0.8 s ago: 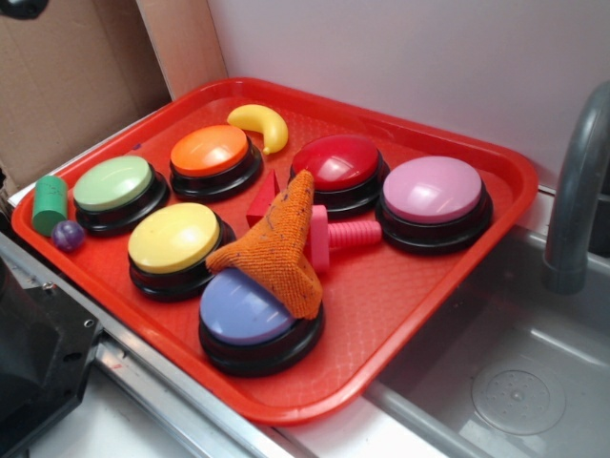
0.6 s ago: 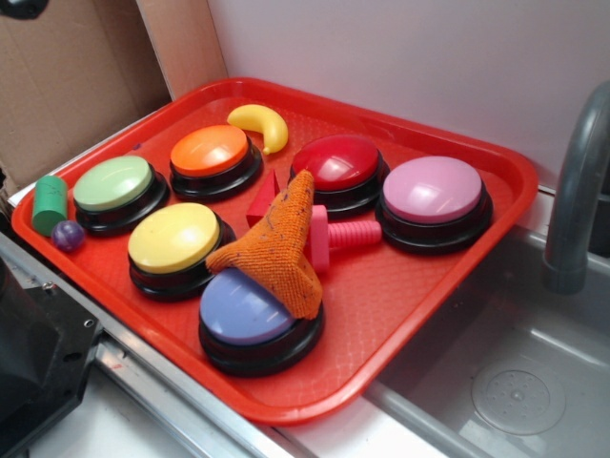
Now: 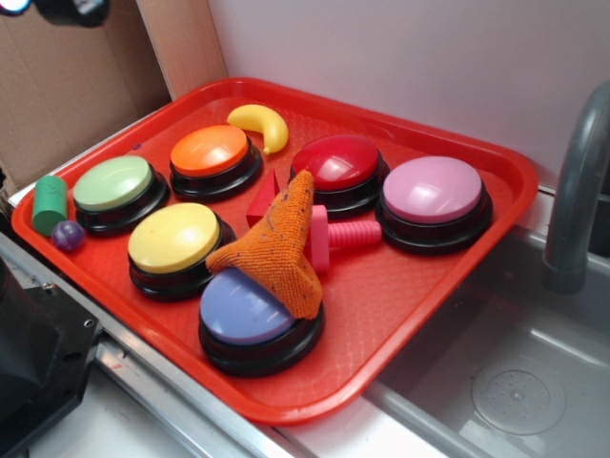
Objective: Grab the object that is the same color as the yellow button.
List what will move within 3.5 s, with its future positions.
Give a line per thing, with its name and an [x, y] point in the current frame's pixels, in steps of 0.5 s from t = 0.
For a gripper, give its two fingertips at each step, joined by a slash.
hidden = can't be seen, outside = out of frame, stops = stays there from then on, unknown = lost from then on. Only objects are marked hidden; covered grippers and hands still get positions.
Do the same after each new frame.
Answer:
yellow toy banana: [261, 125] [261, 125] [261, 125] [261, 125] [261, 125] [257, 123] [254, 121] [240, 113]
robot's right gripper: [33, 19]/[95, 26] [127, 37]/[198, 37] [171, 78]/[237, 75] [194, 115]/[253, 112] [225, 122]/[281, 119] [237, 131]/[292, 127] [245, 138]/[291, 135] [242, 139]/[275, 135]

